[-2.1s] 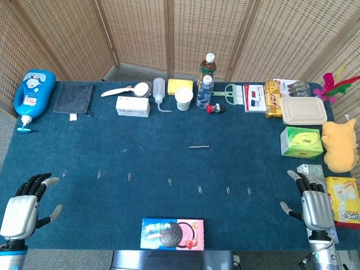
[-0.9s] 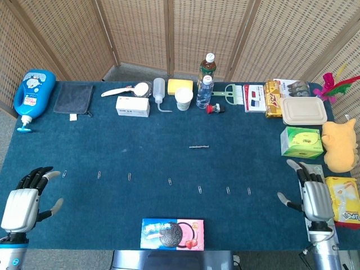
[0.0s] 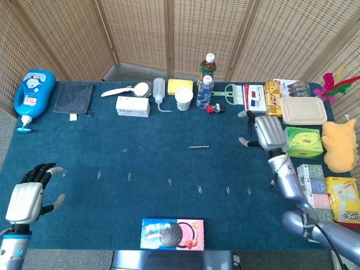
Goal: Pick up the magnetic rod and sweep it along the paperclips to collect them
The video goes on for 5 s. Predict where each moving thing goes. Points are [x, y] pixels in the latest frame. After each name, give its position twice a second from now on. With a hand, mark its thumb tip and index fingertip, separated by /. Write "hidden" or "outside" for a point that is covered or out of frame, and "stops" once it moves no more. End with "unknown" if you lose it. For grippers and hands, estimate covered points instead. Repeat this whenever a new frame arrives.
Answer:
left robot hand: [64, 195]/[62, 169] [63, 196]/[61, 170] [63, 197]/[61, 171] [63, 197]/[62, 171] [62, 198]/[60, 172] [60, 199]/[58, 173] [59, 199]/[58, 173] [58, 200]/[56, 175] [56, 201]/[54, 175] [54, 201]/[52, 175] [53, 201]/[50, 175]
right robot hand: [240, 139]/[238, 115] [232, 138]/[232, 128] [228, 142]/[227, 134] [223, 146]/[222, 139] [218, 148]/[217, 143] [217, 148]/[216, 143] [211, 148]/[211, 143] [207, 148]/[206, 144] [206, 148]/[205, 144] [202, 147]/[201, 144] [199, 147]/[198, 143]

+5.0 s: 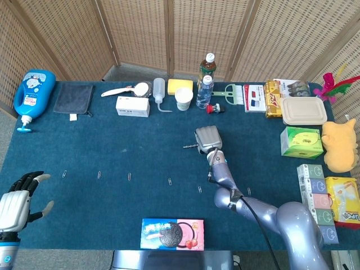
silver magnetic rod: [193, 146] [194, 146] [194, 146] [197, 142] [231, 153] [253, 168] [259, 183] [255, 187] [250, 187] [236, 187] [235, 188]
metal paperclip: [249, 191] [249, 191] [249, 191] [249, 191] [249, 191] [249, 191] [249, 191] [247, 191] [244, 190] [230, 190] [229, 191]
left robot hand: [53, 201]/[50, 175] [52, 202]/[48, 176] [51, 203]/[48, 176] [51, 202]/[47, 175] [55, 195]/[52, 167] [58, 189]/[56, 162] [61, 191]/[59, 163] [61, 192]/[58, 164] [60, 194]/[57, 165] [57, 195]/[54, 165] [57, 195]/[53, 165]
right robot hand: [199, 147]/[198, 143] [201, 147]/[200, 143] [201, 147]/[200, 143] [205, 144]/[204, 140] [239, 153]/[238, 149] [261, 169]/[260, 165] [267, 183]/[266, 179] [263, 187]/[262, 183] [258, 187]/[257, 183] [244, 186]/[242, 182] [242, 187]/[241, 183]

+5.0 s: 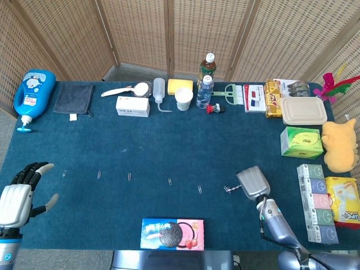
silver magnetic rod: [235, 188] [220, 187] [208, 185] [199, 181] [185, 176] [178, 179] [186, 166] [208, 148] [219, 141] stops
metal paperclip: [229, 191] [214, 190] [202, 188] [192, 183] [179, 178] [173, 181] [180, 168] [201, 149] [211, 140] [211, 145] [214, 145]
metal paperclip: [226, 189] [211, 188] [199, 186] [191, 181] [178, 177] [171, 179] [178, 166] [200, 147] [210, 139] [209, 142] [212, 143]
metal paperclip: [200, 190] [200, 190] [196, 187] [190, 182] [177, 178] [170, 181] [177, 167] [199, 148] [209, 140] [208, 142] [211, 142]
metal paperclip: [170, 182] [170, 182] [170, 182] [170, 182] [170, 182] [170, 182] [177, 170] [198, 151] [208, 143] [206, 145] [214, 146]
right robot hand: [242, 187]/[241, 183] [227, 186]/[226, 183] [215, 185]/[214, 181] [206, 180]/[205, 177] [192, 175]/[191, 172] [186, 178]/[184, 175] [194, 166]/[192, 162] [216, 149]/[215, 145] [227, 142]/[226, 138] [227, 143]/[224, 124] [232, 141]/[228, 114]

